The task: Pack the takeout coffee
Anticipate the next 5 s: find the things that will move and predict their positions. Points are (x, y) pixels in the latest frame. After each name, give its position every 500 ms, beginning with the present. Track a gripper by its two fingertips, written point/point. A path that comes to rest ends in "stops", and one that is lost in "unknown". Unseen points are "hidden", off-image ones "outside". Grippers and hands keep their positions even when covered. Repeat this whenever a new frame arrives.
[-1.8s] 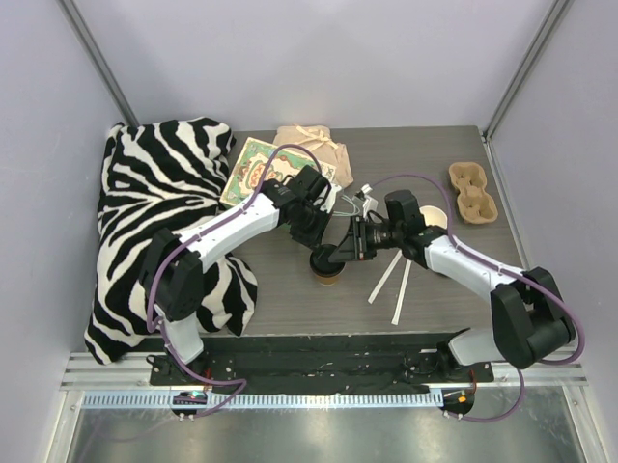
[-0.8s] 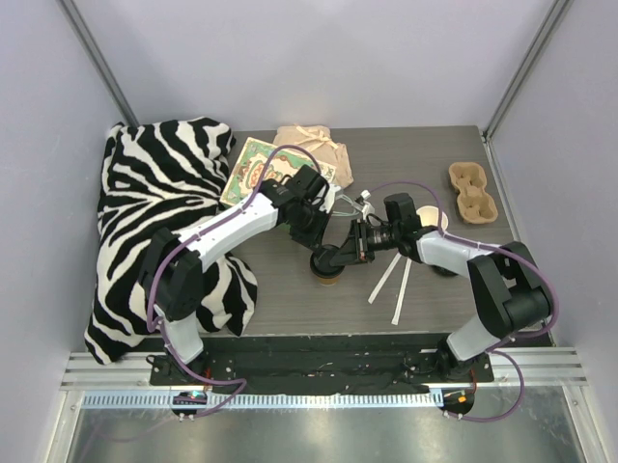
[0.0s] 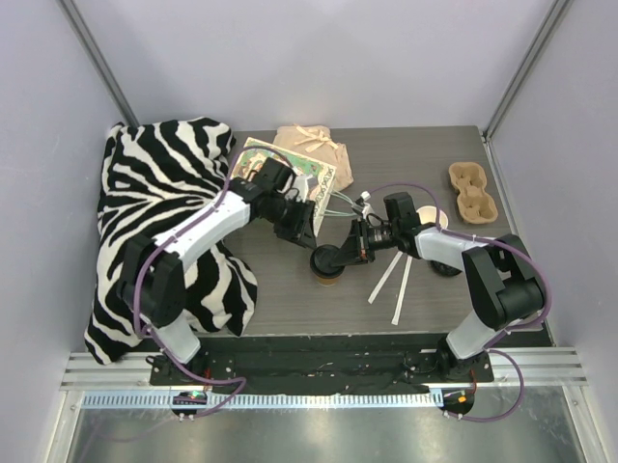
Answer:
robot's left gripper: (308, 245)/(316, 247) (328, 243)/(328, 243) (322, 253)/(322, 253) (319, 242)/(319, 242) (308, 225)/(308, 225) (294, 220)/(294, 220) (293, 220)/(293, 220) (292, 221)/(293, 220) (292, 223)/(292, 223) (295, 226)/(295, 226) (314, 245)/(316, 246)
robot's right gripper: (333, 263)/(334, 264) (333, 263)/(334, 264) (333, 263)/(333, 263) (329, 260)/(331, 261) (316, 243)/(317, 245) (311, 255)/(312, 256) (310, 247)/(311, 249) (300, 251)/(301, 253) (297, 254)/(299, 256) (313, 245)/(315, 246) (331, 263)/(333, 264)

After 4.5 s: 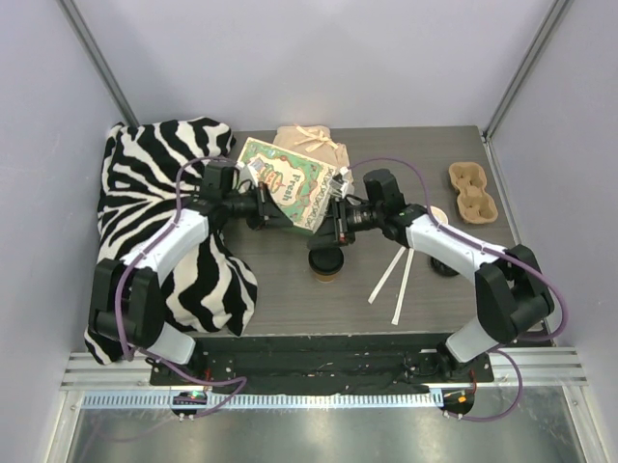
robot's left gripper: (293, 224)/(294, 224) (314, 245)/(316, 246) (314, 238)/(319, 241) (317, 253)/(317, 253) (317, 238)/(318, 239) (309, 260)/(309, 261) (320, 243)/(321, 244) (313, 259)/(315, 260) (312, 247)/(319, 251) (310, 257)/(316, 262) (317, 261)/(317, 269)
robot's right gripper: (309, 244)/(311, 245) (331, 263)/(333, 264) (330, 263)/(332, 263) (329, 261)/(330, 261) (329, 261)/(330, 262) (330, 261)/(330, 262) (330, 261)/(330, 262) (330, 261)/(330, 262) (328, 255)/(330, 257) (334, 248)/(338, 248) (329, 239)/(335, 238)

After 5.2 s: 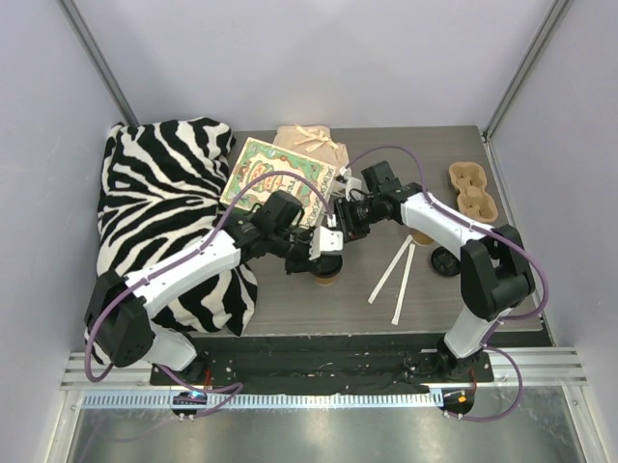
robot's left gripper: (321, 267)/(321, 271) (326, 266)/(326, 269) (323, 262)/(324, 266) (321, 264)/(322, 268) (320, 268)/(321, 272) (322, 270)/(322, 274) (329, 269)/(330, 274) (328, 268)/(328, 272) (324, 274)/(325, 280) (327, 269)/(328, 275) (314, 257)/(320, 269)
robot's right gripper: (327, 244)/(333, 244) (328, 248)/(333, 247) (334, 245)/(339, 245) (329, 249)/(334, 249) (320, 259)/(322, 259) (318, 262)/(320, 262) (318, 262)/(320, 262) (318, 262)/(320, 263) (318, 262)/(320, 263) (318, 261)/(320, 261) (328, 240)/(331, 240)

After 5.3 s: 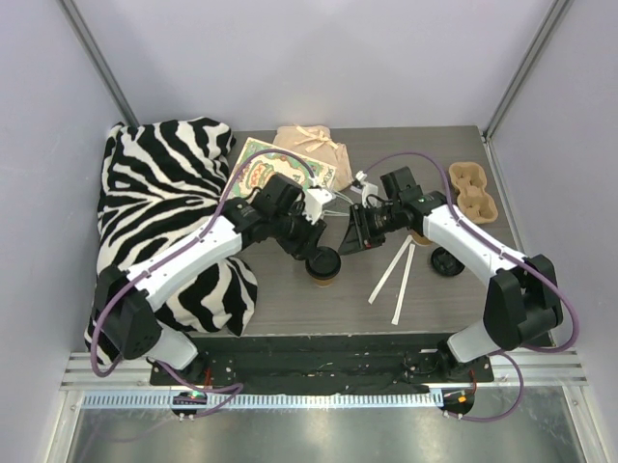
brown coffee cup with black lid: (323, 266) (323, 266) (322, 267) (322, 270) (323, 271) (325, 270) (336, 265) (339, 261) (334, 258) stops
robot's left gripper: (306, 246)/(315, 255) (307, 243)/(315, 249) (311, 256)/(314, 259) (313, 250)/(318, 254) (305, 247)/(316, 255) (310, 264)/(319, 270) (321, 249)/(330, 256) (316, 232)/(329, 241) (308, 238)/(321, 246) (315, 243)/(321, 246) (322, 249)/(325, 250)
robot's right gripper: (339, 252)/(344, 252) (339, 251)/(344, 250) (333, 259)/(336, 258) (334, 267)/(337, 267) (336, 249)/(340, 249) (334, 259)/(339, 259) (343, 254)/(349, 254) (347, 265)/(355, 265) (325, 269)/(333, 268) (339, 236)/(346, 236) (342, 243)/(348, 243)

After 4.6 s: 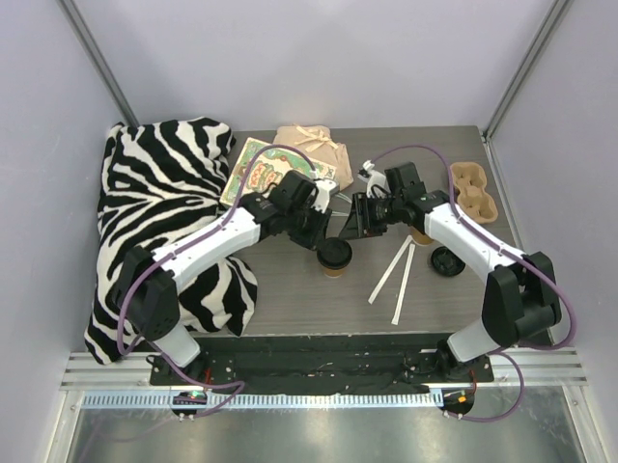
brown coffee cup with black lid: (334, 258) (332, 258) (330, 258) (327, 259) (325, 257) (322, 252) (326, 245) (326, 247) (325, 250) (321, 252) (321, 253)
robot's left gripper: (320, 244)/(325, 247) (322, 246)/(325, 248) (324, 251)/(327, 254) (319, 255)/(323, 258) (325, 251)/(329, 254) (316, 255)/(321, 259) (314, 242)/(323, 248) (304, 230)/(317, 237) (295, 223)/(309, 231) (284, 220)/(300, 227) (281, 219)/(298, 227)
robot's right gripper: (340, 237)/(348, 237) (343, 245)/(348, 245) (344, 248)/(348, 248) (345, 247)/(348, 247) (345, 249)/(347, 249) (335, 248)/(343, 249) (333, 239)/(345, 238) (331, 229)/(345, 227) (325, 236)/(340, 234) (311, 247)/(333, 229) (311, 254)/(333, 233)

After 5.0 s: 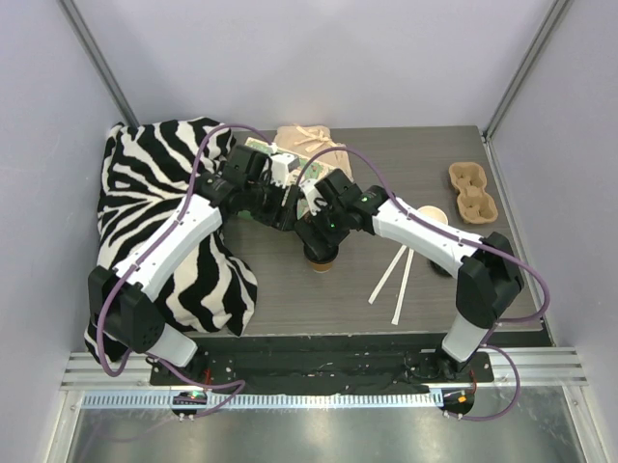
brown coffee cup with black lid: (321, 253) (320, 253) (321, 254) (331, 255) (378, 213) (402, 184) stops
robot's left gripper: (281, 219)/(298, 227) (275, 214)/(292, 220) (267, 211)/(285, 215) (265, 210)/(283, 213) (267, 209)/(285, 212) (267, 208)/(285, 212) (262, 207)/(281, 211) (263, 198)/(282, 202) stops
robot's right gripper: (311, 254)/(333, 233) (310, 255)/(330, 235) (311, 257)/(331, 237) (319, 258)/(336, 239) (372, 216)/(394, 203) (393, 179)/(415, 170) (389, 175)/(416, 163) (462, 145)/(488, 140) (469, 203)/(485, 203) (456, 204)/(467, 203) (457, 200)/(467, 200)

